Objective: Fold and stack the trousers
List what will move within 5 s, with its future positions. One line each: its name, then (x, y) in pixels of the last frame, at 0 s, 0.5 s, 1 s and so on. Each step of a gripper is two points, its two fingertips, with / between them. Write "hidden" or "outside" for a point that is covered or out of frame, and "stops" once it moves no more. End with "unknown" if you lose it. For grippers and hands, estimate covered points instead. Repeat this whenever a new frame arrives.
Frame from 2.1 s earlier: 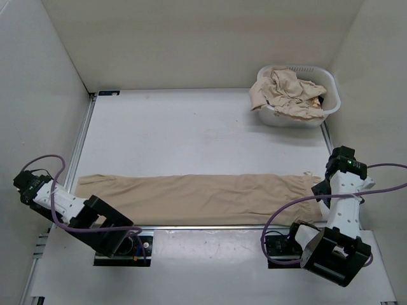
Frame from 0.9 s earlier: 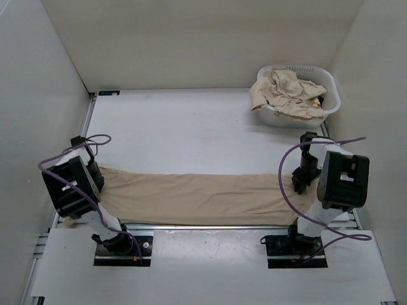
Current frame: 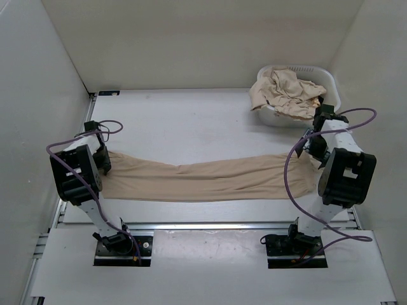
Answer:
beige trousers: (205, 180) (204, 180) (201, 179) (199, 180) (187, 180) (187, 180) (187, 180) (186, 180) (184, 180) stops
robot's left gripper: (97, 175)/(105, 173) (98, 178)/(106, 176) (101, 180)/(112, 177) (107, 179)/(118, 176) (116, 181)/(127, 180) (115, 181)/(127, 180) (111, 172)/(124, 171) (110, 175)/(123, 174) (100, 174)/(113, 173) stops
robot's right gripper: (301, 157)/(319, 168) (297, 164)/(311, 172) (308, 172)/(309, 172) (288, 159)/(290, 159) (228, 163)/(229, 163) (192, 167)/(208, 163) (226, 176)/(244, 174) (223, 182)/(230, 181) (207, 175)/(207, 175) (191, 186)/(203, 179) (229, 172)/(238, 171)

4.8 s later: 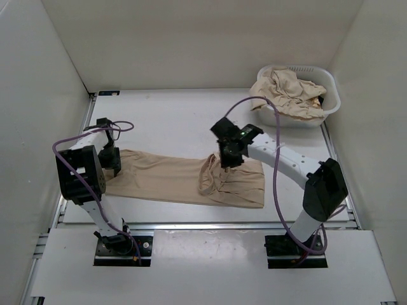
robot's left gripper: (101, 177)/(114, 176) (101, 179)/(114, 178) (101, 179)/(114, 178) (101, 179)/(114, 178) (98, 175)/(113, 173) (146, 132)/(161, 134) (196, 174)/(208, 181) (194, 186)/(194, 186) (185, 195)/(188, 197) (189, 168)/(202, 175) (196, 169)/(196, 169)
robot's right gripper: (223, 167)/(229, 167) (220, 171)/(230, 171) (228, 176)/(228, 176) (206, 183)/(206, 183) (201, 187)/(219, 178) (251, 162)/(270, 166) (242, 163)/(258, 168) (250, 166)/(250, 166) (251, 160)/(255, 162) (257, 159)/(271, 165) (254, 203)/(263, 207)

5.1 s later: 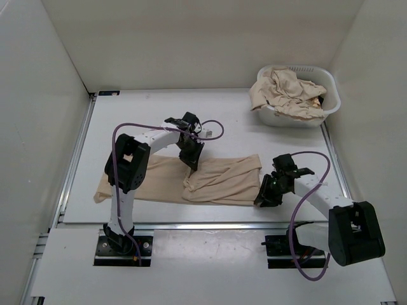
beige trousers: (181, 179) (181, 179) (181, 179) (181, 179) (181, 179) (181, 179) (181, 179) (181, 179) (210, 176) (208, 175) (202, 176)
robot's left gripper: (196, 170)/(196, 170) (191, 164)/(191, 164) (189, 160)/(199, 163) (183, 150)/(190, 152) (193, 161)/(201, 164) (192, 163)/(192, 163) (185, 163)/(192, 165) (177, 157)/(190, 162) (130, 154)/(146, 152) (135, 167)/(151, 163) (163, 184)/(166, 182)
robot's right gripper: (255, 202)/(260, 205) (250, 195)/(263, 202) (256, 198)/(257, 199) (256, 198)/(257, 199) (256, 199)/(256, 199) (258, 201)/(258, 201) (251, 190)/(268, 195) (252, 183)/(254, 184) (281, 168)/(281, 168) (232, 144)/(232, 144) (191, 162)/(191, 162)

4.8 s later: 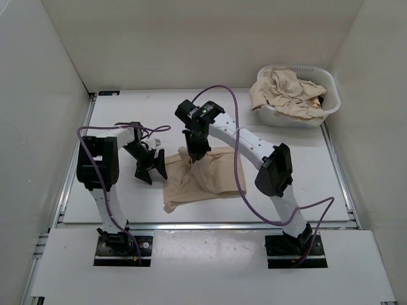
beige trousers: (203, 175) (200, 177) (199, 178) (198, 178) (198, 178) (197, 179) (194, 185) (193, 187) stops
robot's left gripper: (153, 183)/(167, 178) (167, 180)/(167, 180) (142, 167)/(151, 163) (172, 169)/(185, 177) (177, 182)/(187, 192) (178, 195)/(178, 195) (155, 206)/(163, 216) (157, 159)/(171, 164) (162, 179)/(170, 180) (157, 173)/(168, 174) (165, 180)/(165, 180)
robot's right gripper: (195, 161)/(195, 161) (180, 167)/(180, 167) (159, 181)/(175, 177) (227, 154)/(245, 160) (229, 170)/(244, 179) (236, 180)/(236, 180) (235, 182)/(236, 182) (234, 186)/(243, 190) (231, 189)/(240, 192) (233, 192)/(237, 193) (234, 193)/(236, 193)

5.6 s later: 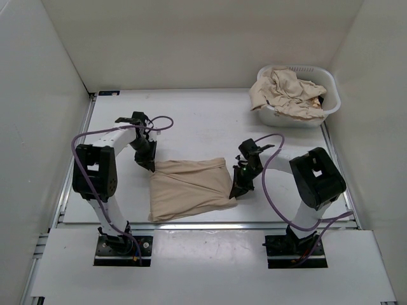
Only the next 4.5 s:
beige trousers: (190, 189) (188, 187) (188, 187) (193, 174) (196, 165) stops
robot's left gripper: (153, 171)/(154, 171) (138, 163)/(152, 162) (144, 175)/(157, 173) (159, 155)/(159, 155) (148, 151)/(161, 149) (149, 188)/(162, 184) (159, 189)/(159, 189) (153, 191)/(157, 190) (139, 183)/(155, 181) (81, 165)/(103, 159)
robot's right gripper: (230, 198)/(230, 198) (220, 187)/(233, 190) (216, 165)/(223, 168) (225, 153)/(226, 153) (229, 150)/(242, 157) (230, 180)/(237, 184) (234, 186)/(234, 186) (236, 187)/(238, 188) (239, 186)/(258, 192) (269, 164)/(291, 171)

